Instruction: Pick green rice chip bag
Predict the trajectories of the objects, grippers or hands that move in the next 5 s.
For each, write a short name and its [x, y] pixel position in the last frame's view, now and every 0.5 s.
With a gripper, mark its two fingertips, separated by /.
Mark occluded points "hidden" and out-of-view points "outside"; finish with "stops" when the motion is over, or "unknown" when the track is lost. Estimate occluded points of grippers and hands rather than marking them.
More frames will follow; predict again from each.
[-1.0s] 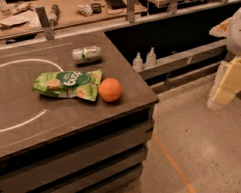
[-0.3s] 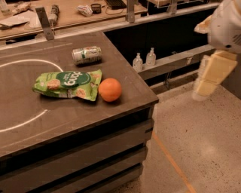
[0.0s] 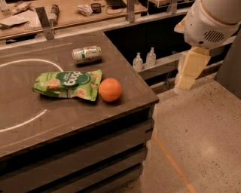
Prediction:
green rice chip bag: [69, 85] [69, 85] [69, 85] [69, 85] [69, 85] [69, 85] [69, 85] [68, 85] [65, 83] [65, 81] [65, 80]
robot gripper: [180, 92]/[176, 30] [146, 85]/[142, 30] [111, 81]/[109, 30] [85, 80]/[85, 31] [72, 81]/[72, 33] [75, 85]/[76, 40] [73, 89]/[75, 49] [68, 93]/[71, 59] [64, 95]/[69, 70] [63, 92]/[67, 76] [63, 90]/[66, 78]

